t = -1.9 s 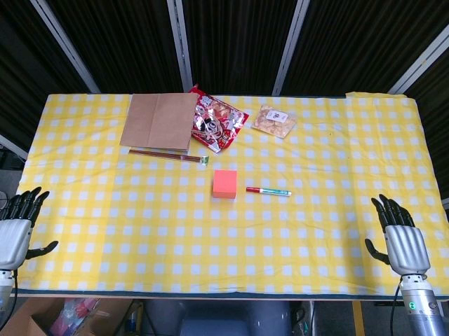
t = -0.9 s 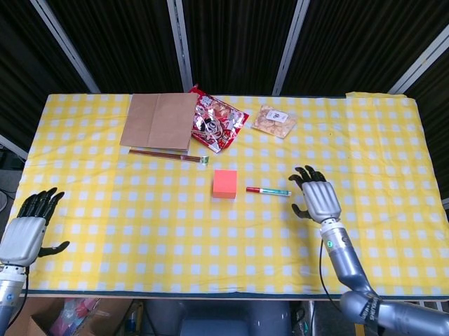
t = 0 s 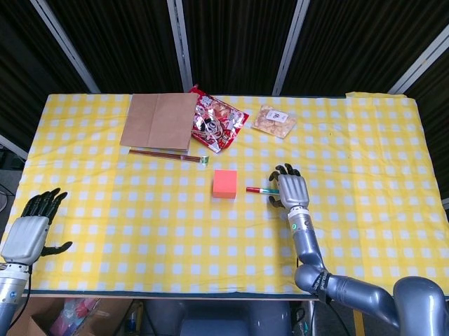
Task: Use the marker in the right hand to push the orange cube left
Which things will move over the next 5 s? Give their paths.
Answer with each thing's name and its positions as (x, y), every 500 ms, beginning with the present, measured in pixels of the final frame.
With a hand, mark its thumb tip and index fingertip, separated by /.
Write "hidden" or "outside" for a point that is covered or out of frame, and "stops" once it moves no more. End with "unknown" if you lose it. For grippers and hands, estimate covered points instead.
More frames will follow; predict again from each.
orange cube: (224, 184) (224, 184) (224, 184) (224, 184) (224, 184) (224, 184) (214, 186) (206, 187) (206, 187) (201, 186) (191, 185)
red-capped teal marker: (269, 191) (269, 191) (268, 191) (271, 182) (274, 181) (270, 184) (248, 187) (243, 188) (244, 191) (236, 192) (223, 192)
right robot hand: (270, 197)/(270, 180) (275, 196)/(275, 184) (276, 197)/(278, 188) (278, 187)/(281, 181) (282, 185)/(284, 179) (278, 188)/(280, 182) (256, 190)/(257, 184) (251, 190)/(253, 185) (253, 194)/(254, 187) (245, 195)/(245, 188) (231, 195)/(232, 188)

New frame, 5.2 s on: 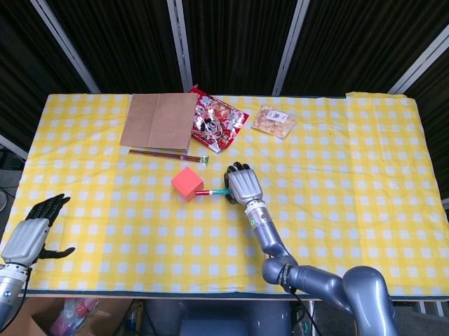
orange cube: (187, 184) (187, 184) (187, 184) (181, 182) (168, 180) (166, 181) (167, 180) stops
red-capped teal marker: (218, 192) (231, 190) (226, 191) (215, 190) (199, 191) (189, 193) (208, 188) (244, 181) (274, 187) (280, 189) (281, 186)
right robot hand: (227, 195)/(227, 188) (239, 193)/(240, 187) (234, 195)/(235, 188) (224, 194)/(224, 188) (208, 195)/(208, 188) (198, 196)/(198, 189) (217, 191)/(218, 185) (253, 184)/(253, 178) (283, 191)/(285, 185) (291, 193)/(292, 184) (305, 192)/(300, 173)

